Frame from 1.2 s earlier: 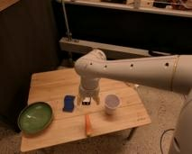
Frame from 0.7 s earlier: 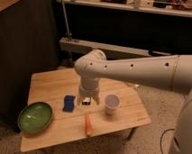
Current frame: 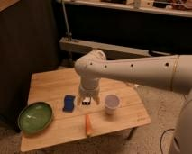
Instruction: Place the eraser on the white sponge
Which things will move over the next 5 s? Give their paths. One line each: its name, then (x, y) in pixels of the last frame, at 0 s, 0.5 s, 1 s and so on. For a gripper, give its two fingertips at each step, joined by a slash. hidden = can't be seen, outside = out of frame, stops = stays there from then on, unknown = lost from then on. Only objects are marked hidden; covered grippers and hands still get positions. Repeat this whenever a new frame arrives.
robot's right gripper: (77, 103)/(97, 102) (77, 103)/(97, 102) (77, 103)/(97, 102) (84, 91)/(102, 90) (94, 71)/(111, 73) (95, 66)/(109, 69) (83, 67)/(97, 69) (79, 73)/(94, 74) (79, 81)/(94, 81) (78, 87)/(92, 86) (79, 92)/(93, 91)

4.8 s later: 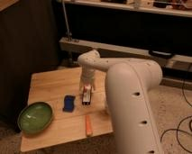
black eraser with white label: (87, 94) (87, 94) (87, 95) (85, 94) (79, 89) (73, 92) (69, 101) (67, 103) (67, 104) (69, 104) (69, 104)
robot's right gripper: (79, 90)/(93, 89) (79, 93)/(92, 93) (83, 94)/(86, 94) (83, 89)/(84, 89) (77, 86)/(78, 86) (72, 91)/(73, 91) (68, 98)/(70, 98) (66, 100)/(67, 100) (66, 102)/(69, 102) (61, 103)/(75, 101) (59, 102)/(78, 100)

